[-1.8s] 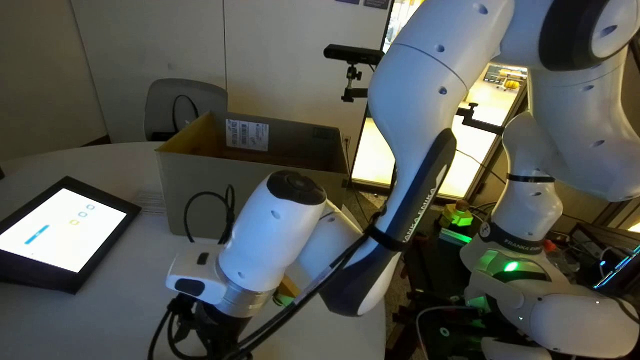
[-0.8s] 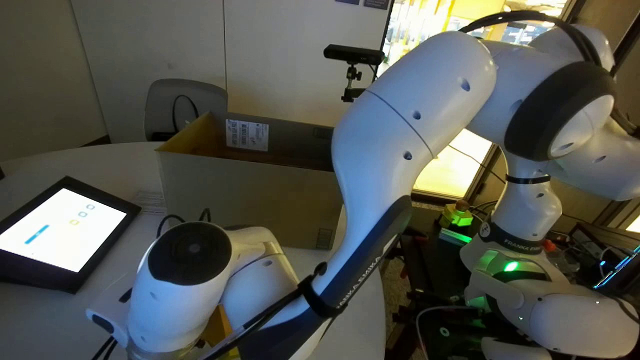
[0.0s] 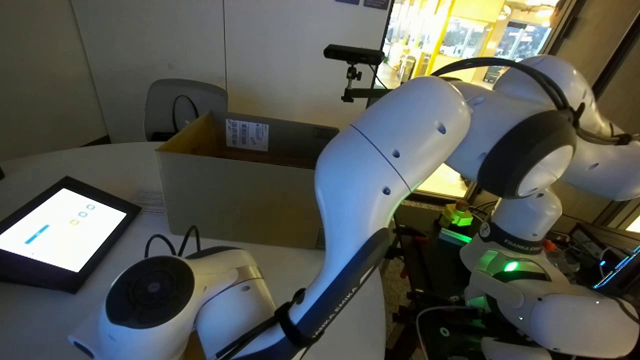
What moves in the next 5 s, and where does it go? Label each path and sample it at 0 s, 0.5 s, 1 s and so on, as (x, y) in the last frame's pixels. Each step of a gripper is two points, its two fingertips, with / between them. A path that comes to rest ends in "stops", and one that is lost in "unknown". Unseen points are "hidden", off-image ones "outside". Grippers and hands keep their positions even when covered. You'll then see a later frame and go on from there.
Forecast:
yellow cloth: hidden hidden hidden hidden (197, 346) (207, 327) (220, 329) hidden hidden hidden (195, 329)
gripper: (144, 357)/outside outside outside outside (167, 338)/(167, 341) (186, 284)/(186, 286) (202, 292)/(202, 294) (202, 337)/(202, 339) outside outside (175, 294)/(174, 296)

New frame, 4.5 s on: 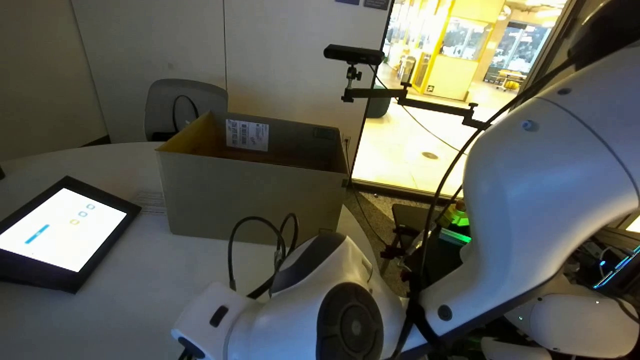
yellow cloth: hidden (195, 329) (184, 328) (172, 326) (143, 350) hidden hidden hidden hidden hidden hidden
gripper: outside (175, 291)/(174, 293) (165, 277)/(164, 280) (147, 259)/(146, 261) (132, 337)/(132, 340) outside outside outside outside outside outside

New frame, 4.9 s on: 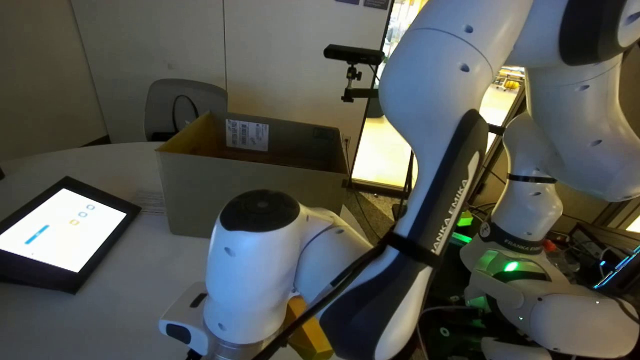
yellow cloth: hidden hidden hidden hidden hidden (227, 313) (224, 196) (255, 150) (285, 104) (298, 128) hidden
gripper: outside outside outside outside outside (211, 309)/(211, 315) (214, 177)/(213, 181) (246, 103)/(243, 106) (284, 89)/(282, 91) (301, 116)/(294, 125) (297, 140)/(285, 156)

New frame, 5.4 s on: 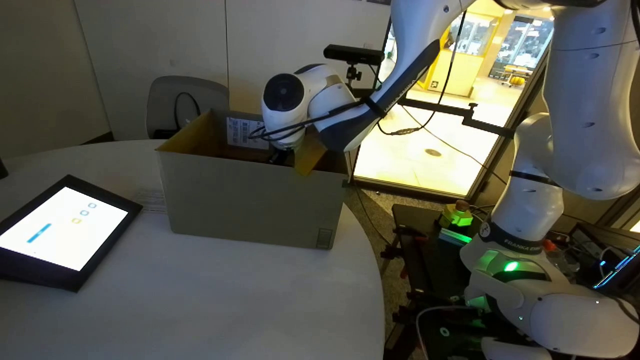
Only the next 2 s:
gripper: (294, 144)/(277, 165) (282, 136)/(262, 159) (282, 108)/(259, 133) (288, 85)/(266, 115) (315, 79)/(303, 105)

